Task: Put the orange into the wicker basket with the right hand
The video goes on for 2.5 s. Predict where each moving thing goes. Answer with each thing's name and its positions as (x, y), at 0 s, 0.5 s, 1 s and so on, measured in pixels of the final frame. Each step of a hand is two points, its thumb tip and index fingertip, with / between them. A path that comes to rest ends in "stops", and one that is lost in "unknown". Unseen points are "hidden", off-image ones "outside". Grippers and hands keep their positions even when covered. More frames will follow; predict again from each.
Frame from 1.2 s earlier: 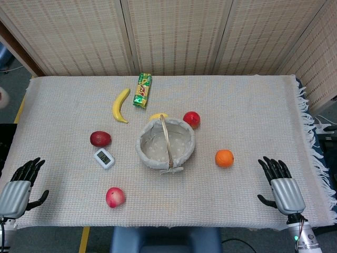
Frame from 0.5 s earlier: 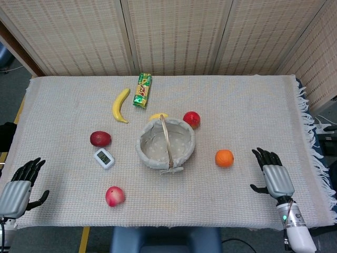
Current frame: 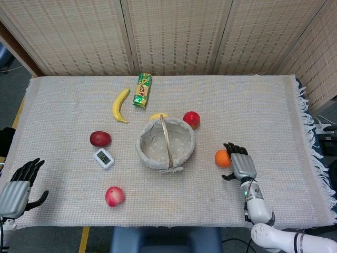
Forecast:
orange: (224, 158) (222, 159) (208, 141) (187, 138) (178, 145) (177, 149)
right hand: (223, 176)/(224, 144) (213, 163)/(215, 153) (199, 145)/(201, 133) (179, 143)/(180, 131) (172, 143)/(173, 129) (182, 147)/(185, 120)

